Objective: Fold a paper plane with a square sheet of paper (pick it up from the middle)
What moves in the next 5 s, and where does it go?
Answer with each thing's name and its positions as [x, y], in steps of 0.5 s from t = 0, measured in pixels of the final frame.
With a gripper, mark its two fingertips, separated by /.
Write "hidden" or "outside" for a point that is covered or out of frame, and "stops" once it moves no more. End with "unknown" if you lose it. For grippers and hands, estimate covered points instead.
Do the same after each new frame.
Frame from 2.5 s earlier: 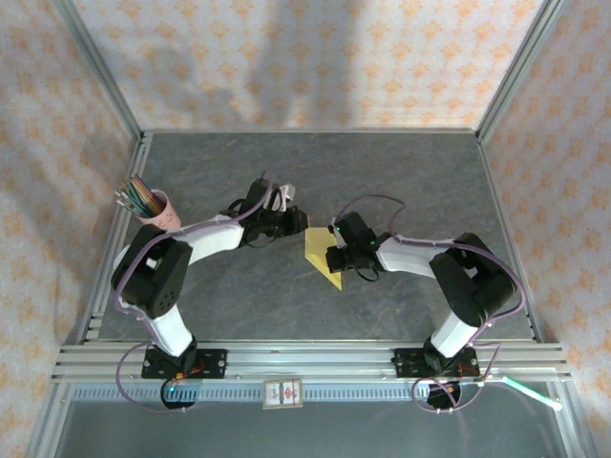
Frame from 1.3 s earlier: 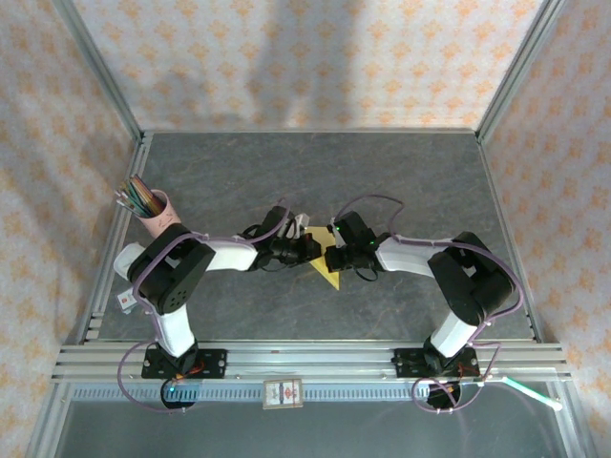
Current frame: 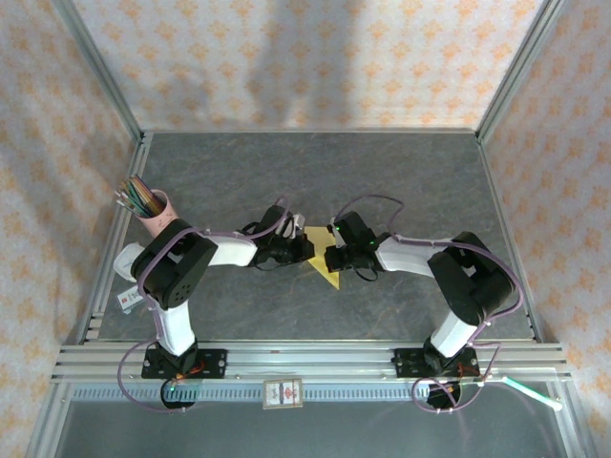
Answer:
robot's left gripper: [314, 254]/[315, 254] [310, 253]/[312, 252] [305, 252]/[307, 251] [305, 249]/[306, 249] [318, 262]/[318, 261] [323, 253]/[324, 253] [317, 257]/[318, 256] [317, 257]/[318, 256] [309, 253]/[310, 252] [310, 264]/[311, 264] [325, 272]/[325, 272]

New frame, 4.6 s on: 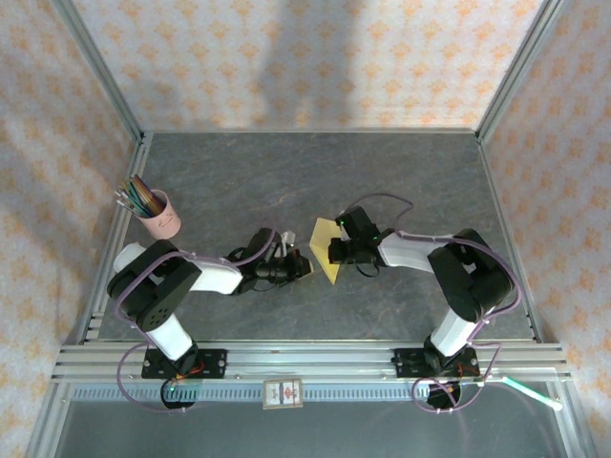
robot's left gripper: [313, 269]/[313, 269] [327, 272]/[328, 272] [331, 274]/[331, 273] [332, 274]/[333, 274] [332, 274]/[333, 274] [334, 274]/[334, 274] [337, 279]/[337, 279] [337, 276]/[338, 276] [337, 279]/[338, 279] [326, 259]/[326, 259] [329, 252]/[329, 252]

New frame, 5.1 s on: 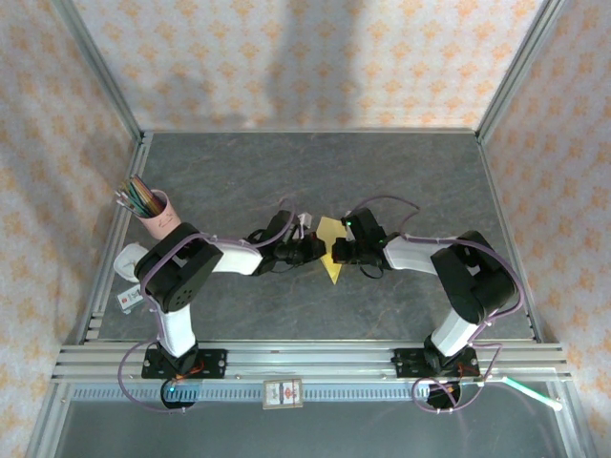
robot's left gripper: [327, 250]/[327, 250] [330, 243]/[330, 243] [328, 249]/[328, 249] [326, 249]/[327, 249] [326, 249]/[327, 249] [326, 249]/[327, 249] [326, 249]/[327, 249] [326, 249]/[327, 249] [326, 249]/[327, 249] [323, 250]/[324, 249] [313, 252]/[313, 251]
robot's right gripper: [335, 253]/[335, 253] [336, 254]/[336, 254] [336, 254]/[336, 254] [334, 252]/[338, 252] [331, 240]/[338, 240] [322, 264]/[323, 264] [326, 268]/[326, 268] [332, 274]/[332, 274] [340, 284]/[340, 284] [324, 259]/[324, 259] [325, 262]/[325, 262]

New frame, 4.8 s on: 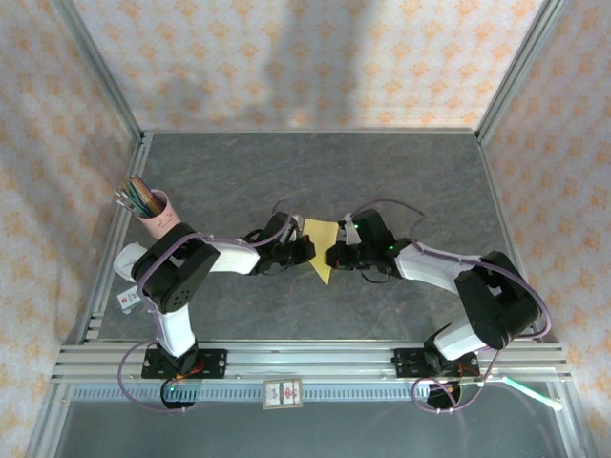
robot's left gripper: [313, 252]/[314, 252] [313, 252]/[313, 251] [313, 251]/[317, 249] [320, 262]/[321, 261] [315, 256]/[315, 256] [309, 247]/[309, 247] [310, 245]/[311, 244] [317, 249]/[318, 249] [296, 234]/[303, 231] [299, 238]/[308, 235] [299, 244]/[308, 241]

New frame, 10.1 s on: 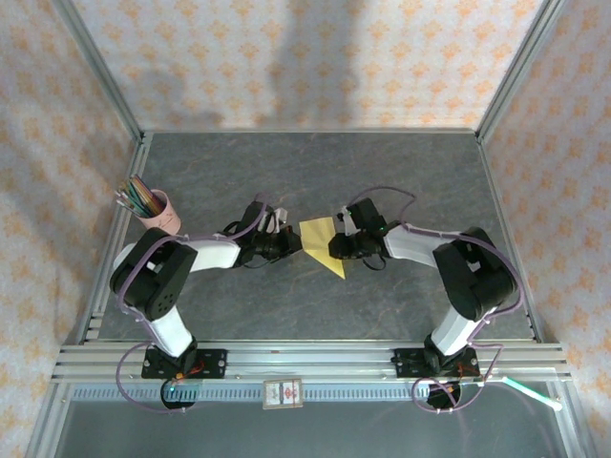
yellow folded paper: [323, 242] [323, 242] [323, 242] [323, 241] [323, 240] [324, 240] [312, 237] stops
robot's right gripper: [332, 251]/[337, 251] [331, 243]/[337, 242] [337, 248]/[340, 248] [340, 253]/[340, 253] [340, 253]/[341, 253] [339, 253]/[341, 252] [325, 245]/[335, 242] [312, 256]/[322, 253] [314, 257]/[324, 253] stops

